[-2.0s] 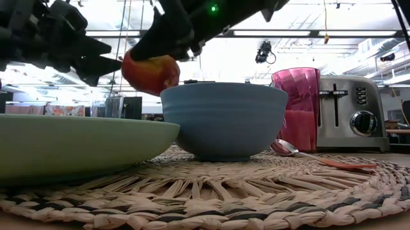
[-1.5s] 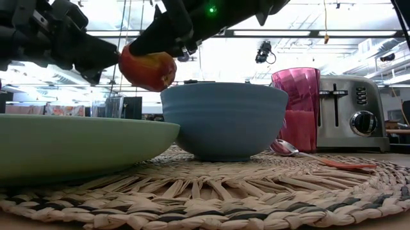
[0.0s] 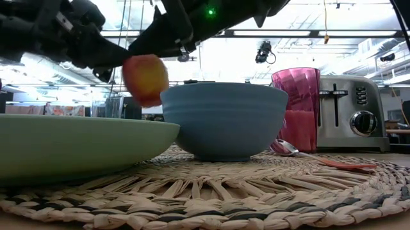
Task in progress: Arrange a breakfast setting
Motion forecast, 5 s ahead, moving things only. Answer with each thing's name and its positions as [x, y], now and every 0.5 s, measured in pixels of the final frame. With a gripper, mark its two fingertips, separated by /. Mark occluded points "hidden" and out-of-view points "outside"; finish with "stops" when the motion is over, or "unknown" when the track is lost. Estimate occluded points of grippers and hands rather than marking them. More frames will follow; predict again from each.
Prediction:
red apple: [146, 80] [157, 104] [162, 122] [161, 128] stops
robot's left gripper: [136, 59]/[136, 58] [148, 70]/[147, 70] [160, 101]/[160, 100] [161, 102]/[161, 101] [164, 99]/[164, 98] [164, 101]/[165, 96] [182, 54]/[182, 43] outside outside outside [113, 15]/[111, 12]
robot's right gripper: [130, 49]/[143, 55] outside/[180, 12] outside outside outside outside outside outside [242, 8]/[242, 13] [271, 5]/[269, 10] [299, 10]/[297, 15]

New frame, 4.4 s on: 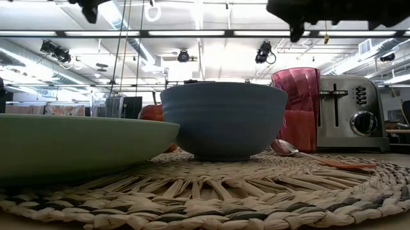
robot's left gripper: outside [114, 13]/[113, 10] [111, 31]/[110, 29] [104, 41]/[103, 39] [108, 48]/[107, 46] [110, 57]/[109, 55] [109, 58]/[107, 57] [104, 58]/[102, 56] [109, 64]/[107, 63] stops
robot's right gripper: [264, 3]/[263, 9] [295, 9]/[292, 14] [309, 13]/[306, 18] [318, 24]/[315, 29] [324, 29]/[321, 33] [321, 38]/[318, 42] [321, 49]/[318, 53] [320, 59]/[317, 62] stops

